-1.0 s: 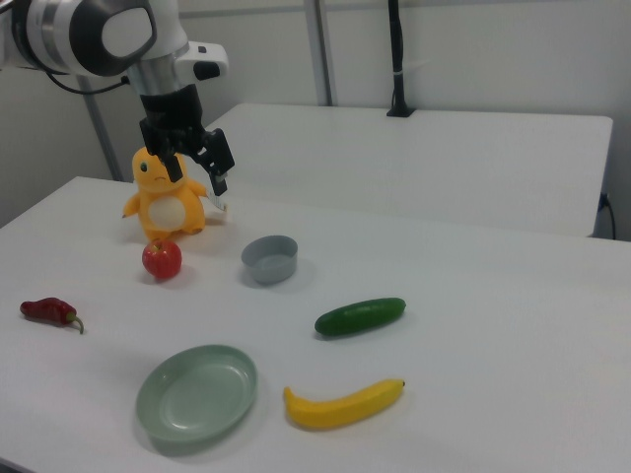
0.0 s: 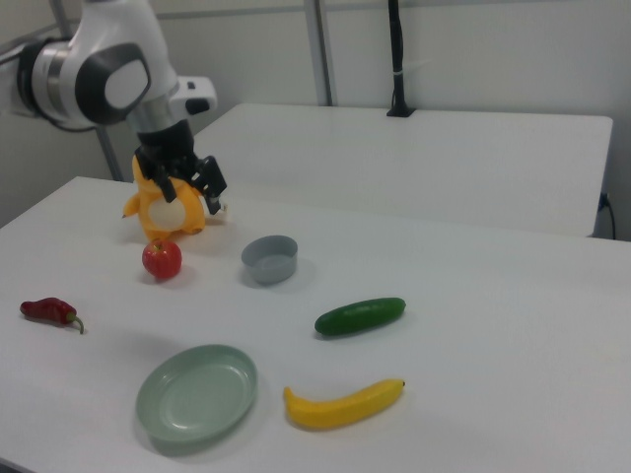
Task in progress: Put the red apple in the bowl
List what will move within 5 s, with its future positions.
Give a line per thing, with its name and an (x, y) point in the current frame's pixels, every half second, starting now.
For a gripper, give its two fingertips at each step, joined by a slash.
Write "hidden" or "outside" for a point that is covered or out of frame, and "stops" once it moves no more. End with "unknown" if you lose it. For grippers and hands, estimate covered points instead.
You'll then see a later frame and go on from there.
red apple: (162, 259) (162, 259) (162, 259) (162, 259) (161, 258) (162, 257) (168, 254) (175, 251) (184, 244) (208, 227) (248, 211)
gripper: (215, 211)/(175, 201) (195, 228)/(155, 221) (173, 245)/(138, 237) (174, 247)/(139, 242) (172, 249)/(138, 247) (169, 249)/(148, 248) (173, 248)/(151, 248) (182, 248)/(160, 247) (186, 239)/(165, 238) (211, 221)/(189, 220) (253, 206)/(232, 204)

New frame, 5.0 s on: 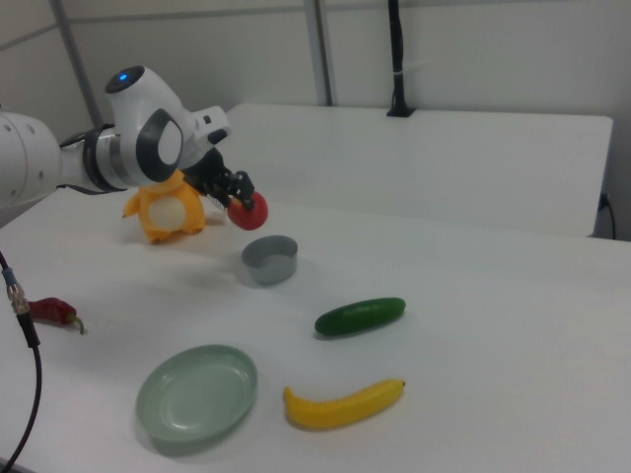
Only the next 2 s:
red apple: (247, 211) (260, 242) (266, 255) stops
gripper: (252, 206)/(231, 204) (260, 219)/(239, 216) (263, 233)/(233, 230) (245, 216)/(211, 213) (171, 198)/(134, 194)

